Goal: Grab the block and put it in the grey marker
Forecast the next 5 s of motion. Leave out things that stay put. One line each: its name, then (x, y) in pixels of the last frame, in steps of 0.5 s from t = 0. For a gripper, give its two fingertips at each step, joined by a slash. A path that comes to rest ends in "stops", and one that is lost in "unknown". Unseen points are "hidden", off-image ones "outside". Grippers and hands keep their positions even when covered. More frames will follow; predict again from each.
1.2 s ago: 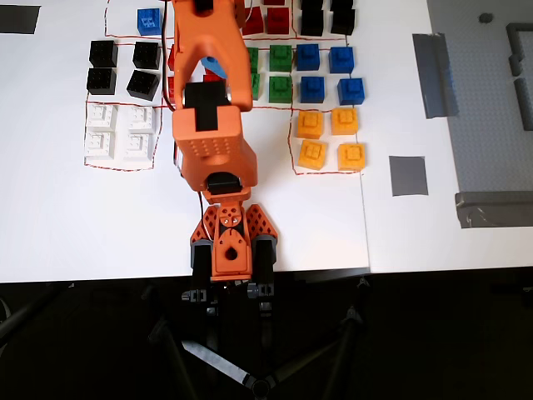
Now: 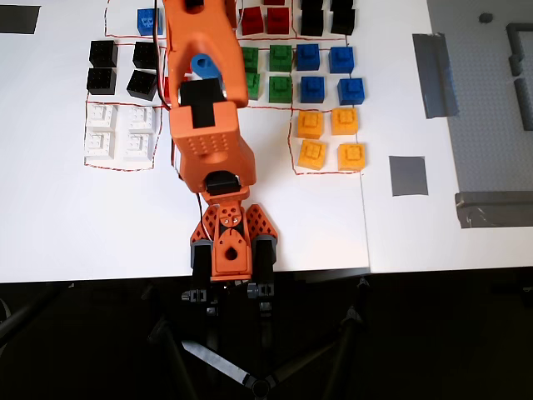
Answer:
orange robot gripper: (192, 77)/(229, 73) (189, 81)/(225, 76) (185, 83)/(222, 77) (186, 87)/(223, 79) (188, 88)/(224, 81) (189, 89)/(224, 82) (191, 90)/(225, 83) (196, 89)/(224, 84) (193, 86)/(219, 80) (197, 72)/(223, 69) (250, 75)/(272, 82)

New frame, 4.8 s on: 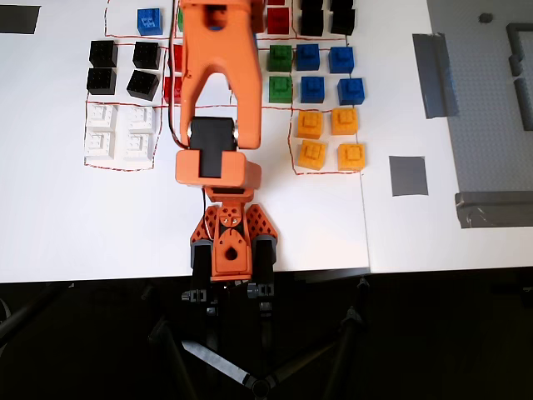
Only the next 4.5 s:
orange robot gripper: (205, 60)/(231, 61) (317, 97)/(334, 114) (391, 128)/(401, 151) (417, 154)/(424, 178) (417, 163)/(422, 191) (412, 154)/(420, 190) (393, 123)/(407, 157) (348, 98)/(369, 124) (262, 81)/(293, 91) (211, 71)/(247, 72)

